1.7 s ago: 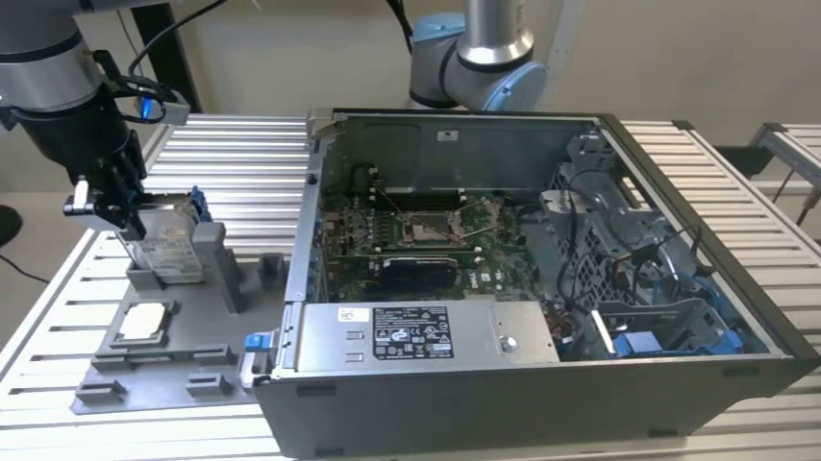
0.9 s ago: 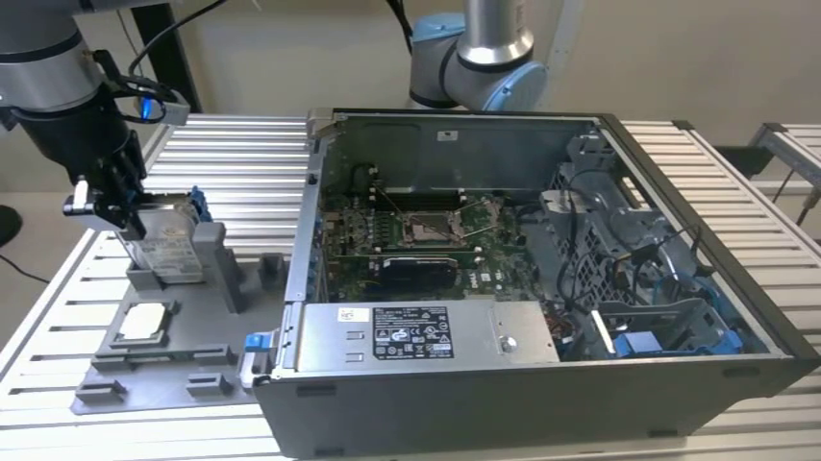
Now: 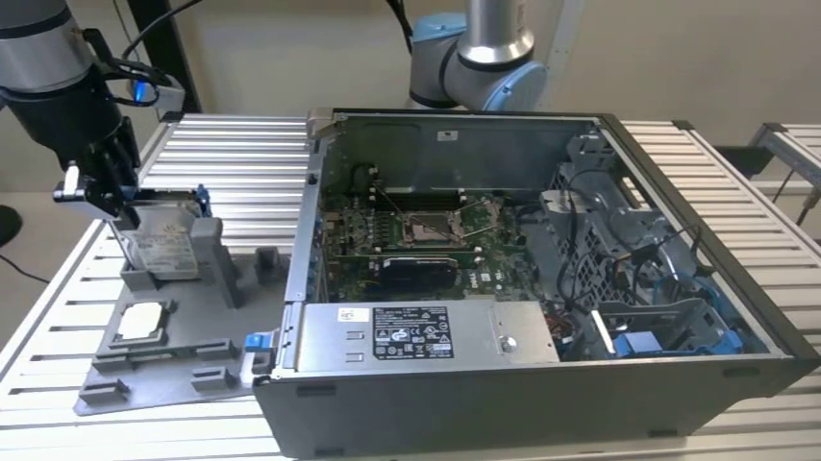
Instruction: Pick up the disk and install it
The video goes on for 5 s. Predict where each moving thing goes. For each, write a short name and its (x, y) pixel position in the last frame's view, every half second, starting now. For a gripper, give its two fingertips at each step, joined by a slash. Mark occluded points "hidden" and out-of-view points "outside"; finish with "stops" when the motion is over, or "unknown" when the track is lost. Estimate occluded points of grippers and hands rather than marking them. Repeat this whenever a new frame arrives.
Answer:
hard disk in blue caddy: (166, 236) (165, 237) (163, 237) (162, 237) (162, 237) (162, 237) (162, 236) (161, 235) (159, 230) (156, 225) (153, 219)
gripper: (137, 185)/(117, 238) (138, 187)/(118, 240) (139, 193)/(119, 246) (141, 197)/(121, 250) (136, 229)/(136, 229) (136, 229)/(136, 229) (136, 229)/(136, 229) (135, 227)/(135, 227) (132, 221)/(132, 221) (130, 218)/(130, 218) (125, 208)/(125, 208)

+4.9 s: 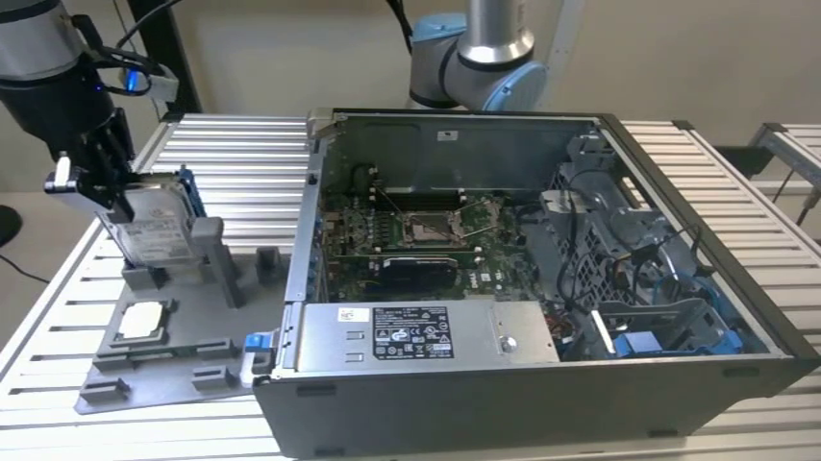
hard disk in blue caddy: (154, 222) (147, 207) (140, 192) (134, 177) (126, 162) (119, 149) (118, 147) (114, 140) (104, 118) (97, 103) (94, 97)
gripper: (127, 211)/(127, 211) (118, 196)/(118, 196) (109, 180)/(109, 180) (100, 162)/(100, 162) (90, 144)/(90, 144) (83, 131)/(83, 131) (82, 129)/(82, 129) (77, 120)/(77, 120) (65, 98)/(65, 98) (53, 74)/(53, 74) (45, 60)/(45, 60)

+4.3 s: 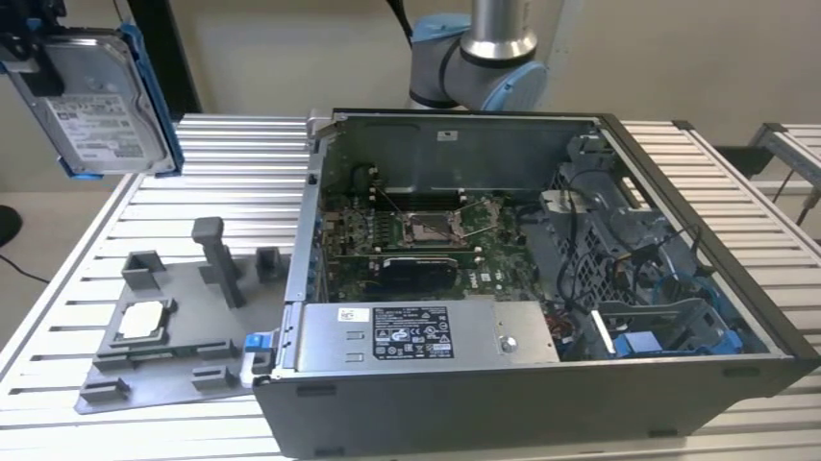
hard disk in blue caddy: (97, 105) (95, 99) (93, 94) (91, 88) (95, 85) (109, 85) (124, 85) (140, 85) (155, 85) (173, 85) (193, 85)
gripper: (58, 84)/(58, 84) (46, 61)/(46, 61) (45, 60)/(45, 60) (46, 60)/(46, 60) (55, 60)/(55, 60) (70, 60)/(70, 60) (88, 61)/(88, 61) (104, 61)/(104, 61) (120, 61)/(120, 61) (141, 61)/(141, 61) (162, 62)/(162, 62)

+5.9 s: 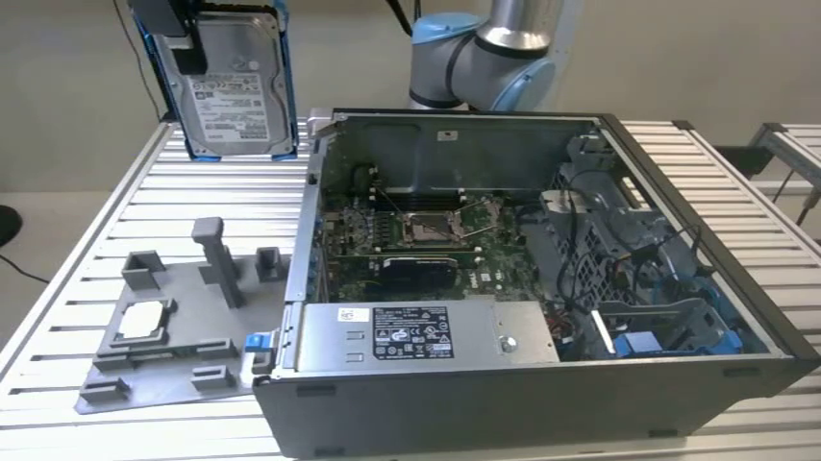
hard disk in blue caddy: (228, 85) (247, 85) (266, 85) (286, 85) (305, 85) (324, 85) (343, 85) (362, 86) (377, 86) (391, 86) (402, 86)
gripper: (199, 62)/(199, 62) (220, 63)/(220, 63) (240, 63)/(240, 63) (261, 63)/(261, 63) (281, 64)/(281, 64) (301, 64)/(301, 64) (320, 64)/(320, 64) (337, 65)/(337, 65) (351, 65)/(351, 65) (365, 65)/(365, 65) (378, 66)/(378, 66)

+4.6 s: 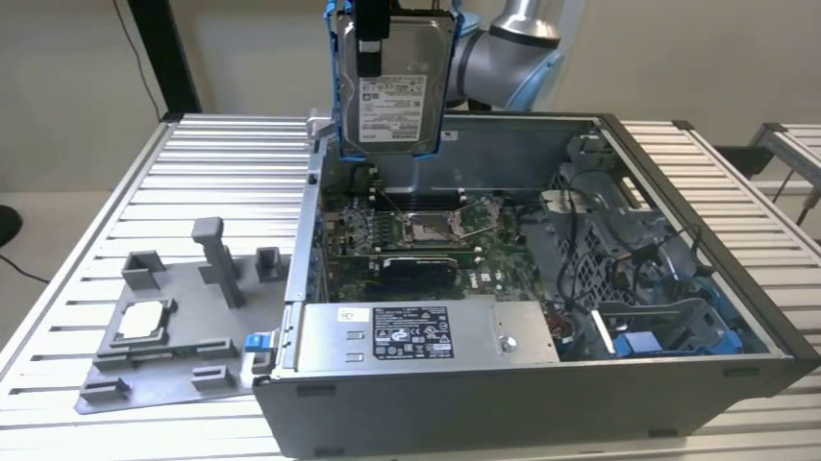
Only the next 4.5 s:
hard disk in blue caddy: (394, 86) (404, 86) (415, 86) (421, 85) (422, 83) (423, 81) (424, 62) (425, 55) stops
gripper: (368, 65)/(368, 65) (381, 66)/(381, 66) (392, 66)/(392, 66) (400, 66)/(400, 66) (400, 66)/(400, 66) (401, 63)/(401, 63) (402, 43)/(402, 43) (402, 32)/(402, 32) stops

